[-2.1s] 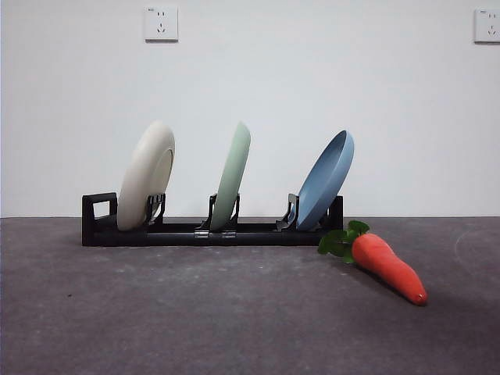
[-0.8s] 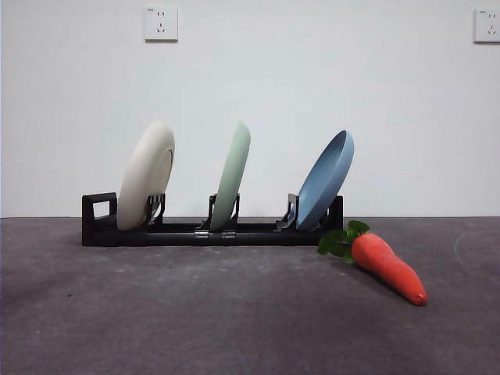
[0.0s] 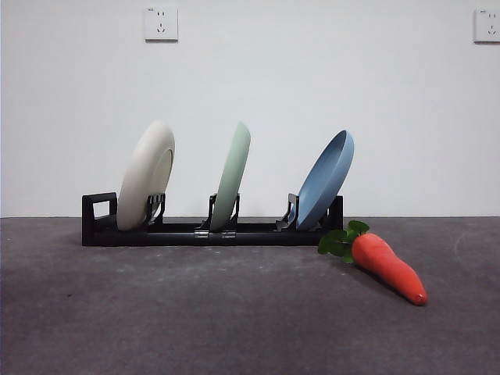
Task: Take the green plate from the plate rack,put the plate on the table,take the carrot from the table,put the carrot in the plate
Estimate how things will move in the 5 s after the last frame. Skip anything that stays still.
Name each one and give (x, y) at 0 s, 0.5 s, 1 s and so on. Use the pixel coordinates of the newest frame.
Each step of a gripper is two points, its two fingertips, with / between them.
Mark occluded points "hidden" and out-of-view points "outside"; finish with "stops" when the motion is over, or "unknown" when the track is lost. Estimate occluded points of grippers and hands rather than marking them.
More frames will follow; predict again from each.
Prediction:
green plate: (230, 176) (230, 176) (230, 176) (230, 176) (230, 176) (231, 175) (238, 156) (244, 73) (191, 53) (190, 194) (205, 280)
left gripper: outside outside outside (216, 107)/(261, 89) (226, 148)/(262, 140) (241, 148)/(251, 148) (248, 125)/(257, 125) (262, 50)/(272, 49) outside (210, 204)/(213, 193) (207, 318)/(208, 295)

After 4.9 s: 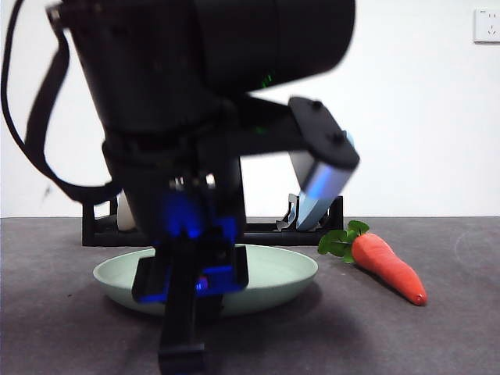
green plate: (205, 280) (206, 280) (217, 280) stops
orange carrot with green leaves: (377, 262) (377, 262) (377, 262) (378, 262) (380, 250) (345, 234) (237, 246) (224, 263) stops
left gripper: (206, 316)/(208, 297) (210, 322)/(211, 280) (277, 122)/(254, 103) outside outside outside outside outside outside outside outside
right gripper: outside outside (418, 87)/(472, 109) (353, 219)/(417, 231) (353, 254)/(402, 252) (324, 242)/(357, 233) (218, 255)/(254, 251) (193, 262)/(261, 267) (255, 70)/(333, 111) outside outside

